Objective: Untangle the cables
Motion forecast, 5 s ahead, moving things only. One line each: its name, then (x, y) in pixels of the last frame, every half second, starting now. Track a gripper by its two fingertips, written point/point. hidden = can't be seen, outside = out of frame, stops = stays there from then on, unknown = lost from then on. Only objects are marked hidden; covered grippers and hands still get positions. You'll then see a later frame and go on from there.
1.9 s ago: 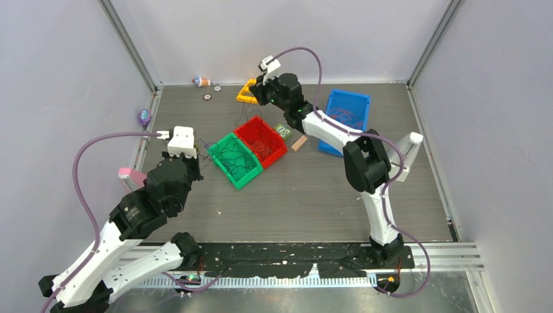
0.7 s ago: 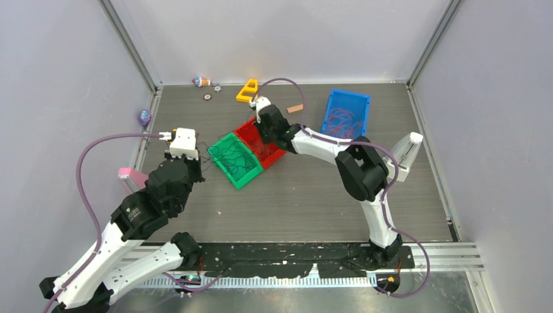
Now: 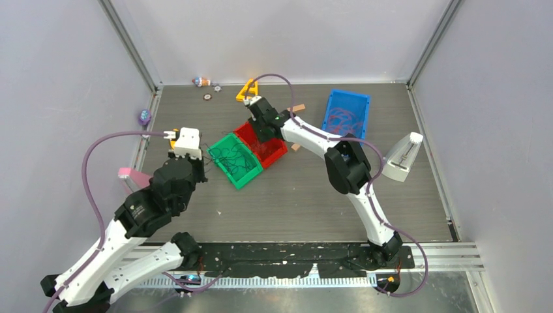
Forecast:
thin dark brown cable: (212, 152) (214, 153) (217, 153) (206, 153) stops
thin purple cable: (206, 156) (209, 157) (213, 157) (201, 157) stops
robot's left gripper: (201, 153)/(202, 153) (204, 154)/(205, 154) (204, 154)/(205, 154) (189, 153)/(190, 153) stops
robot's right gripper: (260, 139)/(266, 136) (256, 125)/(271, 117) (254, 131)/(274, 120) (244, 127)/(264, 135) (231, 119)/(245, 130) (240, 120)/(255, 131) (252, 121)/(267, 133) (238, 132)/(250, 140) (258, 127)/(259, 128) (264, 140)/(264, 140) (259, 150)/(259, 150)

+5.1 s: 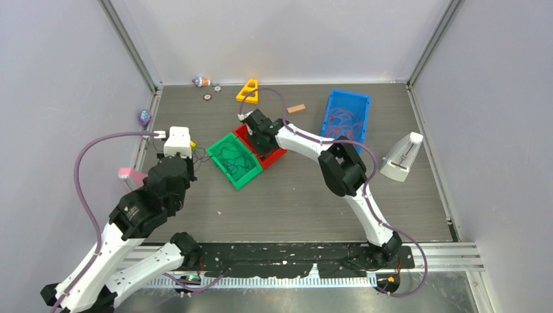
thin dark brown cable: (204, 155) (217, 158) (232, 163) (284, 188) (289, 186) (294, 180) (292, 175) (289, 172) (292, 167) (294, 169) (293, 174)
thin purple cable: (199, 156) (212, 160) (227, 164) (282, 187) (283, 183) (287, 178) (293, 171) (297, 168) stops
robot's left gripper: (185, 153)/(187, 153) (193, 154)/(195, 155) (218, 160)/(219, 160) (266, 177)/(267, 178) (274, 179)/(274, 180) (273, 174)/(275, 176) (255, 167)/(267, 178) (253, 172)/(267, 185) (266, 160)/(275, 175) (272, 158)/(278, 170) (281, 163)/(282, 164)
robot's right gripper: (261, 153)/(262, 152) (257, 150)/(266, 144) (263, 141)/(284, 129) (287, 170)/(298, 155) (285, 174)/(291, 156) (280, 176)/(281, 172) (292, 159)/(292, 159) (296, 159)/(297, 159) stops

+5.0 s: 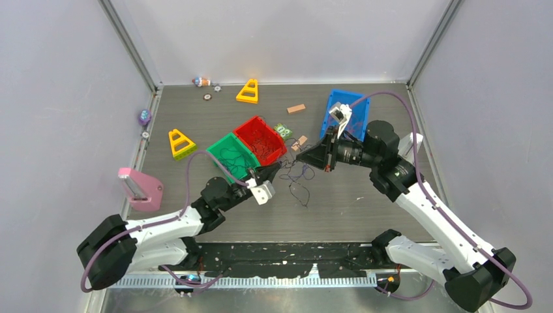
thin dark brown cable: (294, 175) (275, 160) (249, 167) (234, 169) (239, 137) (258, 103) (267, 99) (260, 112) (262, 128) (267, 135) (269, 144)
thin purple cable: (299, 169) (326, 148) (360, 154) (369, 162) (351, 168) (349, 157) (347, 159) (346, 165) (347, 164) (345, 163) (342, 164)
robot's left gripper: (281, 163)/(282, 164) (248, 155)/(249, 156) (194, 154)/(195, 154) (195, 145)/(196, 145) (214, 118)/(215, 118) (228, 83)/(230, 84) (239, 77)/(240, 77) (239, 103)/(240, 103) (239, 135)/(240, 135) (262, 131)/(263, 132) (255, 146)/(260, 149)
robot's right gripper: (297, 156)/(298, 156) (343, 135)/(344, 135) (395, 152)/(396, 152) (382, 151)/(383, 152) (362, 151)/(363, 151) (359, 149)/(360, 150) (359, 149)/(359, 149) (358, 149)/(359, 149) (356, 150)/(357, 150) stops

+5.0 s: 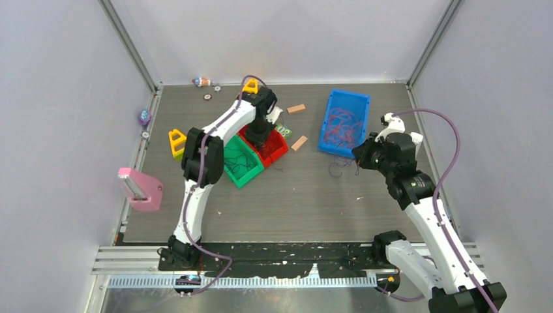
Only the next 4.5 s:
thin purple cable: (342, 164) (329, 159) (280, 131) (247, 130) (234, 154) stops
robot's left gripper: (254, 145)/(260, 149) (244, 117)/(260, 124) (204, 138)/(230, 138) (169, 145)/(200, 140) (165, 151)/(197, 147) (170, 152)/(201, 149) (177, 155)/(207, 153) (189, 161)/(217, 159) (205, 181)/(229, 179) (194, 178)/(218, 172)
robot's right gripper: (354, 151)/(354, 151) (332, 148)/(333, 148) (286, 120)/(287, 120) (249, 118)/(250, 117) (231, 148)/(232, 148) (234, 161)/(239, 158) (238, 142)/(261, 128) (307, 144)/(329, 138) (333, 158)/(356, 156) (347, 152)/(372, 154)

